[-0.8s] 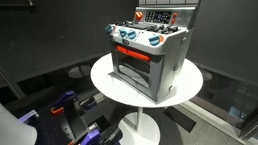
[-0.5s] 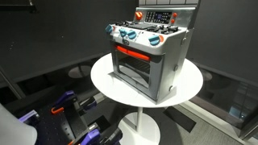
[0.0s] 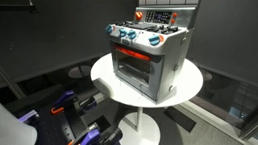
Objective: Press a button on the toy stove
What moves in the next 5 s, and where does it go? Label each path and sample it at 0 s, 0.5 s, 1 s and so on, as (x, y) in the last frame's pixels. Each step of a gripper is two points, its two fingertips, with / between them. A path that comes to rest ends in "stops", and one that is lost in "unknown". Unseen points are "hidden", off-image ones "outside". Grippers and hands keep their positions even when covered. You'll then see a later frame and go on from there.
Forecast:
black robot gripper: outside outside outside outside outside outside outside (170, 7)/(180, 6) (171, 14)/(180, 13) (172, 16)/(181, 15) (173, 16)/(182, 16)

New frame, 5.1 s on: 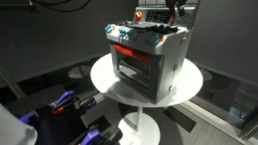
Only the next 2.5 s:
black robot gripper: (173, 16)/(182, 16) (174, 16)/(182, 16) (171, 15)/(180, 16) (158, 14)/(168, 15) (144, 14)/(156, 14) (137, 14)/(150, 14)

